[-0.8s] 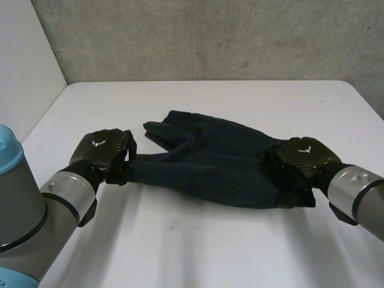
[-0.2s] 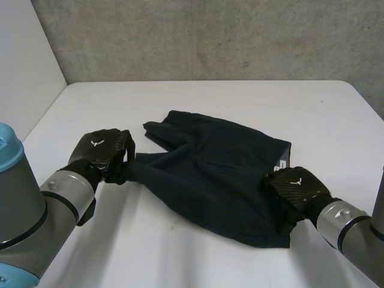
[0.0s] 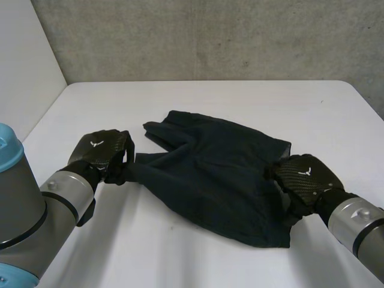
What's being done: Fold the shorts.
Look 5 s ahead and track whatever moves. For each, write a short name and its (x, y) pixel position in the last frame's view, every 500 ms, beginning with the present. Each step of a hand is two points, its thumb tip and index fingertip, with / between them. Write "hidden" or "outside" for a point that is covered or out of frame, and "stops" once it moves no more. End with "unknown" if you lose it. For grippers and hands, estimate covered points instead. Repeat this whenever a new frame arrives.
dark green shorts: (217, 175) (214, 172) (208, 162) (187, 132) (187, 124) (193, 123) (198, 132) (200, 154) (202, 176) (202, 189) (201, 191)
left robot hand: (124, 176)/(130, 163) (125, 154)/(132, 141) (129, 136)/(137, 123) (113, 61)/(123, 43) (120, 74)/(127, 58) (133, 113)/(138, 100) (142, 137)/(147, 125) (147, 139)/(153, 125) (151, 141)/(159, 125) (150, 144)/(159, 127) (140, 150)/(149, 131)
right robot hand: (288, 222)/(268, 176) (273, 239)/(260, 205) (272, 211)/(261, 185) (303, 104)/(288, 82) (292, 100)/(279, 80) (269, 126)/(259, 109) (259, 155)/(250, 139) (270, 188)/(258, 173) (280, 221)/(266, 207) (287, 242)/(271, 227) (287, 242)/(271, 228)

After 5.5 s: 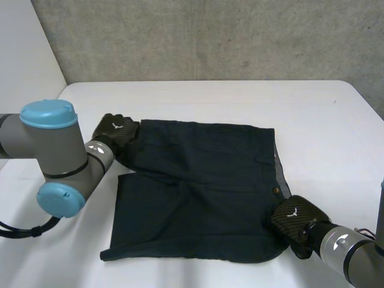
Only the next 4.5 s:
dark green shorts: (199, 192) (199, 193) (198, 193) (199, 197) (207, 191) (216, 173) (215, 163) (215, 163) (227, 169) (246, 179)
left robot hand: (130, 155)/(139, 134) (123, 170)/(134, 138) (116, 185)/(129, 141) (125, 231)/(135, 199) (141, 221)/(148, 202) (149, 137)/(159, 108) (156, 118)/(168, 79) (151, 154)/(164, 104) (153, 186)/(165, 140) (155, 196)/(166, 139)
right robot hand: (287, 243)/(271, 228) (286, 243)/(271, 228) (286, 243)/(270, 227) (289, 245)/(274, 229) (294, 218)/(281, 201) (294, 162)/(280, 136) (282, 128)/(267, 85) (292, 163)/(277, 125) (299, 175)/(289, 156) (312, 152)/(301, 135)

